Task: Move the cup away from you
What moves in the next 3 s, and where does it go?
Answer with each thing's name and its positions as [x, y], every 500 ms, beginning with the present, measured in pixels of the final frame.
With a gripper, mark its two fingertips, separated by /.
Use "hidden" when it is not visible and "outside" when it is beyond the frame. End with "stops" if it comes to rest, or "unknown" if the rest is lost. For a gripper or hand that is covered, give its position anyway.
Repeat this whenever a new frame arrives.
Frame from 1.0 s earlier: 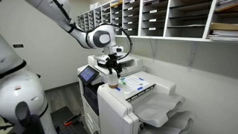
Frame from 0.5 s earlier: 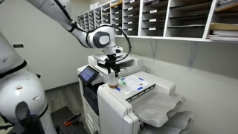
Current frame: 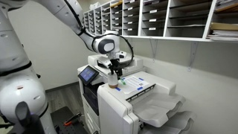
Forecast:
white cup with brown base: [113, 80] [113, 80] [113, 79] [125, 73] [130, 72] [132, 74] [134, 76]
gripper: [119, 79]/[113, 74] [118, 82]/[115, 79] [117, 81]/[117, 80] [127, 74]/[126, 73] [136, 77]/[136, 76] [138, 78]/[137, 77] [139, 75]/[135, 73]

